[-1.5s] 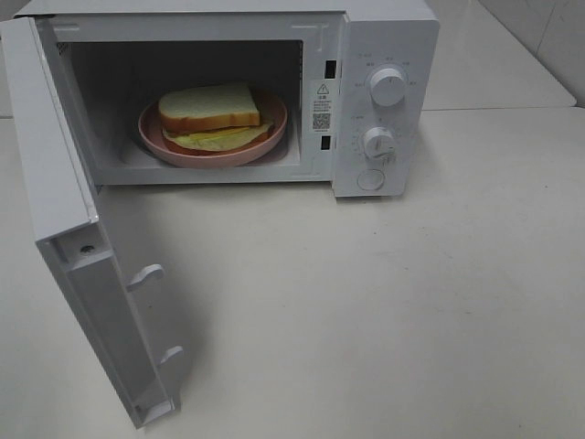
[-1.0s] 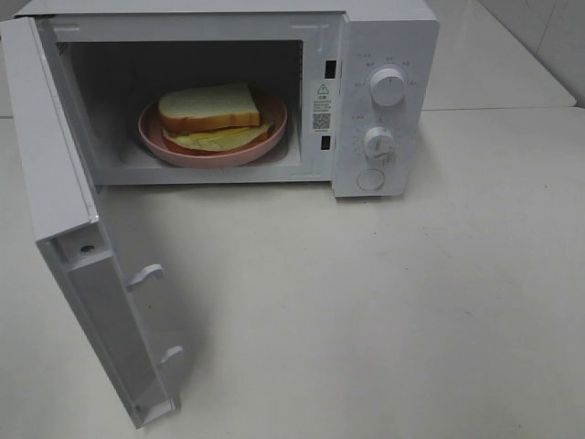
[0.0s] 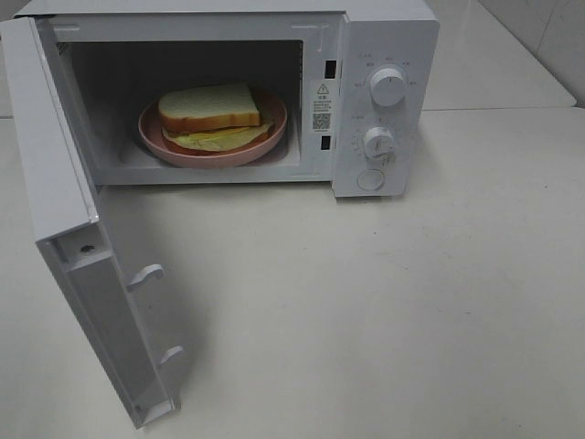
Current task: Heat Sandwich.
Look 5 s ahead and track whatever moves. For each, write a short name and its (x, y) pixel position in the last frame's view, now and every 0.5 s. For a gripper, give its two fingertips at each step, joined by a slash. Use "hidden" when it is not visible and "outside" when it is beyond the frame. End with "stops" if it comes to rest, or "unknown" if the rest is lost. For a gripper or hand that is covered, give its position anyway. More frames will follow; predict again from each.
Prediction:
white microwave door: (77, 203) (77, 203) (77, 203) (77, 203) (77, 203) (77, 203) (77, 203) (77, 203) (93, 197) (132, 181) (168, 156)
left gripper: outside outside outside outside outside outside outside outside (30, 149)/(35, 163) (79, 148)/(84, 162) (143, 139)/(148, 153)

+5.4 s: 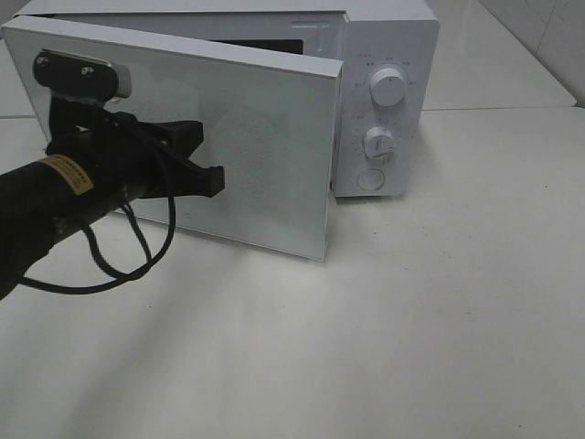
white microwave door: (181, 135) (185, 118) (185, 114) (186, 111) stops
left gripper: (197, 124)/(203, 137) (253, 104)/(259, 116) (275, 99)/(281, 109) (296, 94)/(303, 102) (314, 91)/(322, 99) (296, 107)/(303, 116) (318, 146)/(323, 163) (290, 249)/(284, 267) (187, 254)/(175, 271) (55, 202)/(50, 212) outside

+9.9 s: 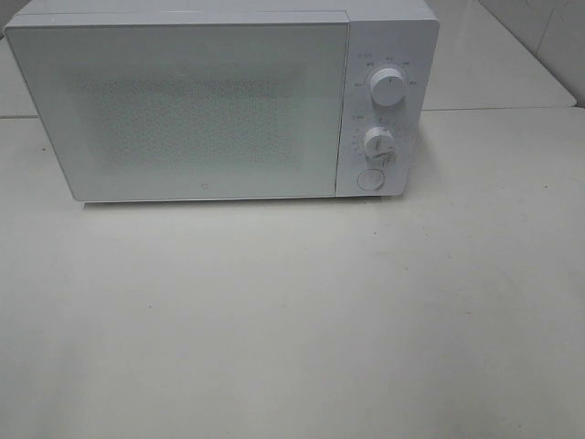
right gripper: outside outside outside (522, 116)/(526, 100) (444, 121)/(449, 106) (397, 135)/(404, 123) (385, 149)/(395, 144) (375, 155)/(392, 155) (363, 149)/(396, 150) (350, 141)/(403, 144) (350, 137)/(403, 140)

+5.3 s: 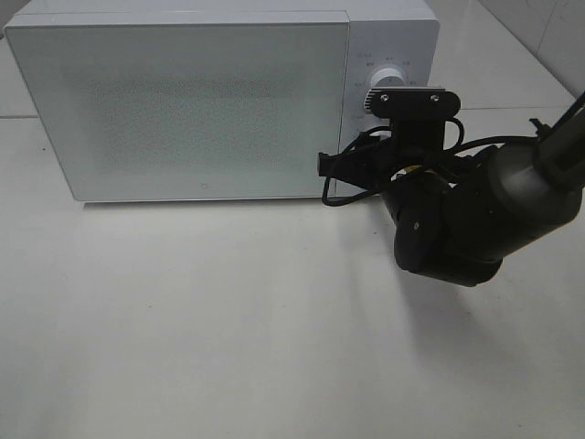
right gripper: (365, 140)/(392, 142) (365, 140)/(392, 142) (366, 136)/(391, 146) (371, 131)/(387, 153) (377, 129)/(381, 156) (382, 128)/(377, 156) (382, 128)/(376, 156) (382, 124)/(374, 161) (378, 109)/(368, 181) (368, 122)/(370, 197) (339, 177)/(375, 233)

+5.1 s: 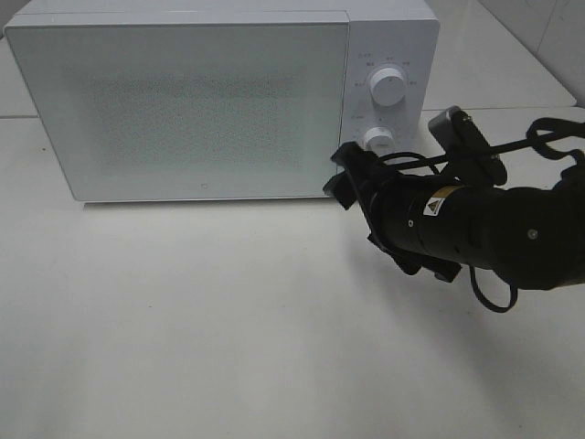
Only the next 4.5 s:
right gripper: (333, 187)/(377, 241) (349, 256)/(373, 289) (380, 308)/(389, 328) (452, 300)/(469, 327) outside outside outside outside outside outside

